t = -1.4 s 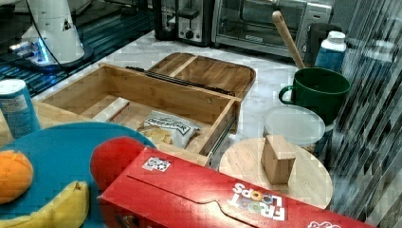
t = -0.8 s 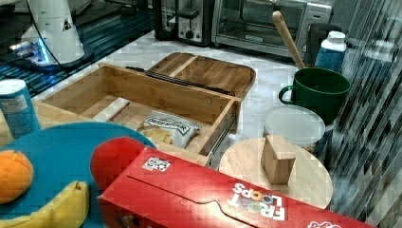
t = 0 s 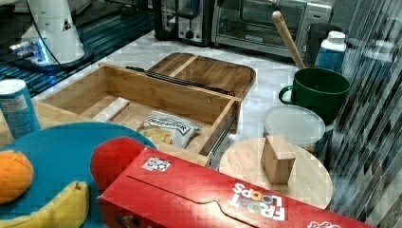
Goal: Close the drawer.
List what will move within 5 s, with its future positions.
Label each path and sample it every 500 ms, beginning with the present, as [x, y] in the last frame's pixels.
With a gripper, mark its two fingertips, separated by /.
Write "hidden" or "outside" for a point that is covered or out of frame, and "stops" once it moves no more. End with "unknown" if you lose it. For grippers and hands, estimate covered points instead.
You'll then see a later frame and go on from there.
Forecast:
wooden drawer with black handle: [144, 112] [144, 112] [144, 112] [144, 112] [144, 112] [144, 113] [140, 116] [136, 119] [117, 138] [96, 158] [89, 164]
Deep River chip bag: [167, 130] [167, 130] [167, 130] [167, 130] [167, 130] [166, 131] [163, 134] [160, 137] hidden hidden hidden
slim white and red box: [110, 113] [110, 113] [110, 113] [110, 113] [110, 113] [109, 114] [106, 117] [102, 119] hidden hidden hidden
black robot gripper: outside outside outside outside outside [175, 80]/[178, 78] [176, 84]/[178, 83] [176, 89]/[178, 87] [163, 104]/[166, 102] [149, 120]/[152, 118] [145, 126]/[148, 123]

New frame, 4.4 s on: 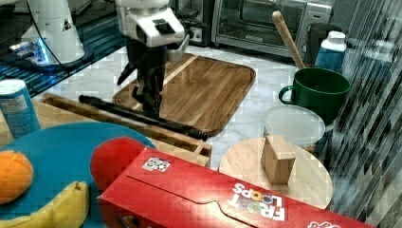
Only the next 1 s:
wooden drawer with black handle: [97, 157] [90, 163] [83, 169]
black robot gripper: [150, 119]/[153, 117] [146, 125]/[149, 122] [141, 131]/[144, 128]

